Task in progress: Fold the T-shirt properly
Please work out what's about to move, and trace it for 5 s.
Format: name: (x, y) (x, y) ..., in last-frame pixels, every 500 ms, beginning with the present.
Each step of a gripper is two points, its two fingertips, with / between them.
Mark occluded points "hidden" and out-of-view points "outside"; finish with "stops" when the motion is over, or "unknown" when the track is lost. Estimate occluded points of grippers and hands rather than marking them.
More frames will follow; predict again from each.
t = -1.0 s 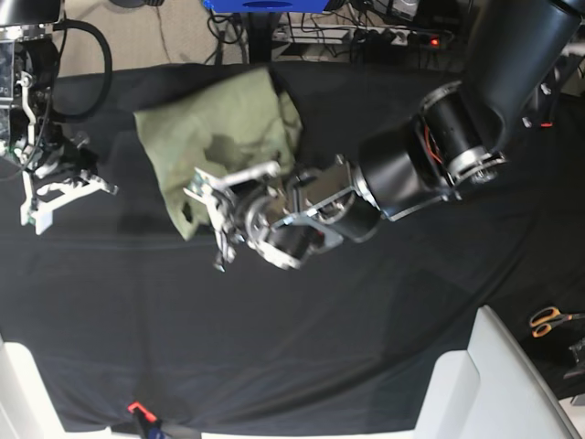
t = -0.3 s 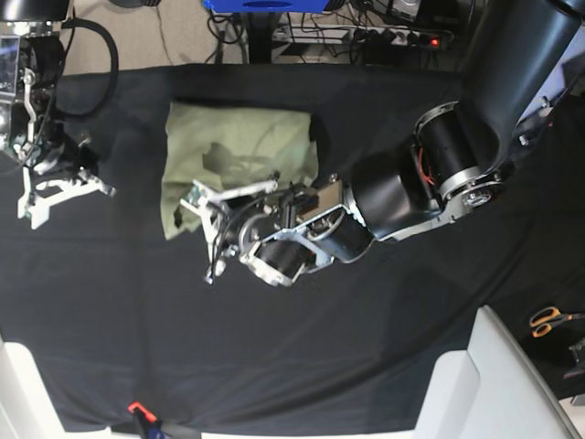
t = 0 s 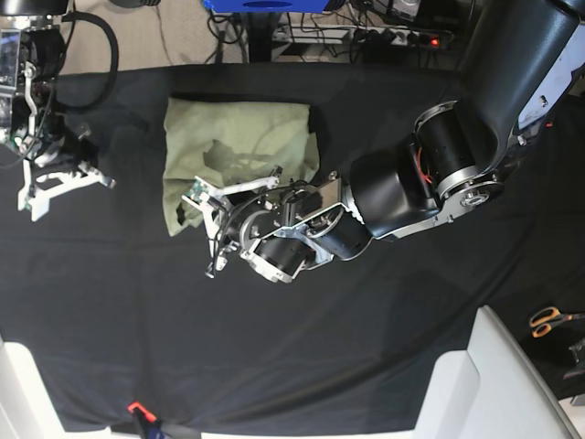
green T-shirt: (238, 166) (238, 168) (237, 178) stops
robot's left gripper: (220, 209)/(224, 203) (222, 211)/(226, 205) (209, 279)/(230, 239) (221, 228)/(221, 228) (253, 165)/(253, 165) (266, 131)/(266, 131) (274, 155)/(274, 155) (361, 108)/(361, 108) outside outside outside
robot's right gripper: (86, 179)/(86, 179) (86, 178)/(86, 177) (88, 177)/(87, 177) (122, 155)/(121, 154) (193, 155)/(192, 155) (181, 143)/(181, 143) (185, 146)/(184, 146) (149, 82)/(148, 82) outside outside outside

